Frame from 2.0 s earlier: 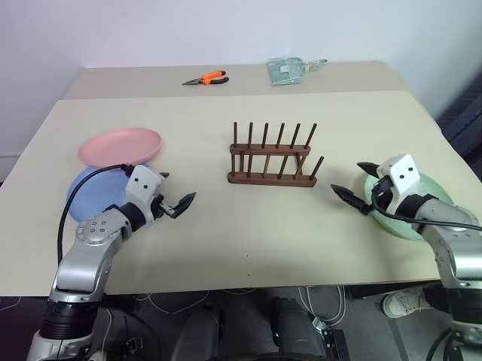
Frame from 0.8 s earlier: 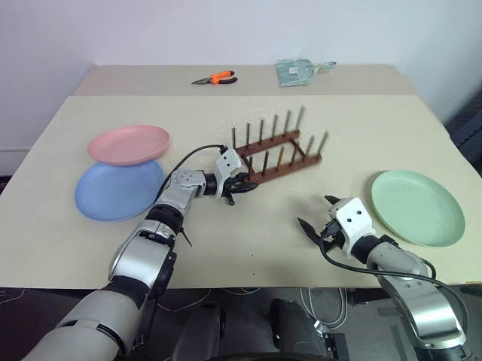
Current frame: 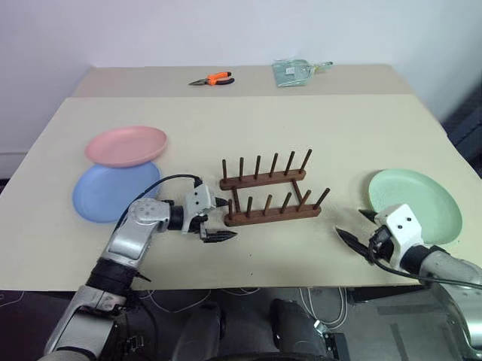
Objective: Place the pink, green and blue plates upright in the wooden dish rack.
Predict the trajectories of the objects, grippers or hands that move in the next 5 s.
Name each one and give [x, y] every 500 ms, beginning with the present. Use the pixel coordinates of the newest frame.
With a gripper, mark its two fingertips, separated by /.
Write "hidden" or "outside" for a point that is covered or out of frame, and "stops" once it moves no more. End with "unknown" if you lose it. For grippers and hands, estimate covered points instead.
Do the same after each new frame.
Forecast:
wooden dish rack: [272, 193] [276, 192] [274, 178] [272, 165] [273, 159] [274, 159] [270, 159] [268, 159] [270, 159] [272, 159] [275, 160]
pink plate: [126, 147] [133, 145] [129, 146] [125, 146] [130, 140] [198, 107] [289, 82] [317, 72] [316, 110] [324, 134] [332, 135]
left gripper: [229, 202]/[238, 234] [246, 225]/[249, 233] [183, 195]/[187, 196] [120, 165]/[126, 158] [100, 159]/[108, 151] [163, 127]/[168, 123] [209, 90]/[219, 86] [154, 72]/[177, 65] [212, 146]/[228, 158] [249, 193]/[261, 216] [258, 197]/[270, 219]
right gripper: [358, 209]/[334, 227] [314, 218]/[310, 222] [307, 205]/[298, 215] [301, 192]/[286, 209] [299, 178]/[280, 199] [293, 162]/[283, 163] [279, 140]/[283, 116] [317, 108]/[302, 110] [324, 116]/[306, 121] [355, 108]/[334, 116] [371, 193]/[353, 201]

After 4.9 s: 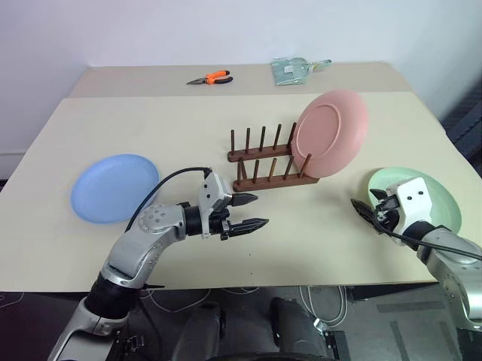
pink plate: [330, 134] [338, 138] [347, 157] [351, 164] [352, 164] [352, 164] [347, 163] stops
green plate: [415, 205] [420, 207] [419, 206] [421, 206] [443, 178] hidden [316, 98] [305, 111] [291, 134] [288, 139] [289, 140]
left gripper: [258, 198]/[270, 220] [258, 195]/[271, 216] [252, 175]/[263, 190] [253, 176]/[265, 190] [250, 177]/[263, 190] [238, 172]/[252, 184] [235, 177]/[249, 190] [235, 178]/[250, 190] [236, 179]/[251, 192] [189, 188]/[199, 195] [130, 198]/[135, 198]
right gripper: [369, 190]/[350, 199] [378, 208]/[366, 211] [378, 206]/[367, 209] [380, 204]/[372, 208] [405, 175]/[400, 180] [480, 55]/[475, 58] [351, 57]/[354, 54] [315, 71]/[319, 67] [303, 76]/[307, 66] [280, 92]/[278, 98] [254, 112]/[244, 139]

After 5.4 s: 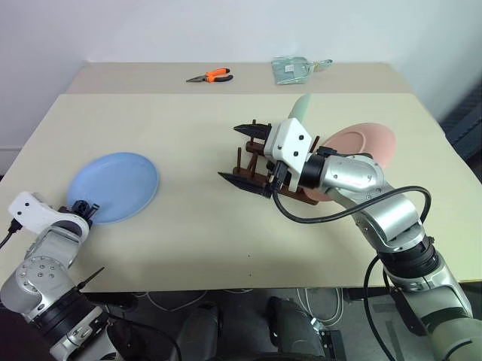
blue plate: [113, 188] [181, 120] [212, 84] [226, 81] [241, 80] [257, 79] [256, 102] [258, 102] [261, 102] [265, 102] [261, 115]
left gripper: [82, 207]/[84, 201] [132, 120]/[138, 116] [158, 75]/[164, 71] [170, 94]/[178, 93] [180, 133]/[192, 136] [191, 172]/[206, 180] [199, 179]/[214, 187] [204, 181]/[219, 190] [206, 181]/[221, 191] stops
right gripper: [233, 128]/[218, 172] [226, 152]/[225, 140] [217, 152]/[218, 128] [224, 125]/[222, 118] [237, 89]/[238, 82] [251, 52]/[254, 47] [261, 64]/[264, 60] [270, 60]/[274, 55] [278, 57]/[282, 52] [284, 57]/[288, 52] [276, 71]/[280, 65]

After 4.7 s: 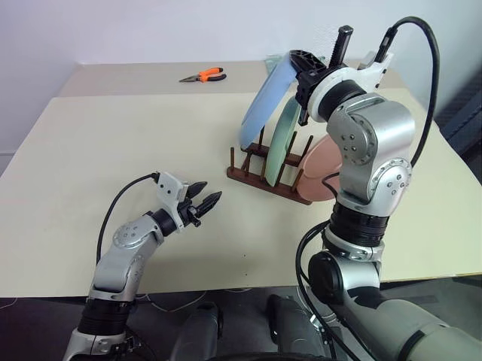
wooden dish rack: [273, 164] [271, 164] [274, 163] [277, 164] [281, 165] [284, 165] [286, 167] [284, 168] [283, 168] [283, 163] [284, 157]
pink plate: [342, 160] [340, 161] [344, 163] [347, 164] [348, 162] [355, 167] [349, 163] [339, 161] [328, 159] [330, 150] [336, 140]
green plate: [283, 141] [281, 141] [287, 139] [290, 140] [294, 141] [298, 141] [299, 142] [296, 143] [293, 143] [294, 138] [297, 132]
blue plate: [268, 101] [256, 124] [253, 129] [256, 129] [261, 129] [264, 129] [265, 130] [263, 130] stops
left gripper: [208, 182]/[222, 192] [208, 182]/[222, 192] [209, 185]/[224, 194] [219, 187]/[233, 198] [224, 190]/[237, 201] [222, 191]/[235, 203] [221, 191]/[234, 203] [219, 191]/[233, 202] [218, 190]/[231, 201] [207, 186]/[222, 196] [201, 181]/[216, 191]
right gripper: [288, 56]/[291, 50] [269, 80]/[272, 75] [301, 17]/[299, 4] [348, 115]/[348, 106] [366, 169]/[369, 161] [363, 181]/[366, 173] [362, 183]/[364, 178] [361, 195]/[361, 194] [361, 208]/[359, 210] [338, 204]/[335, 208] [319, 188]/[315, 192]

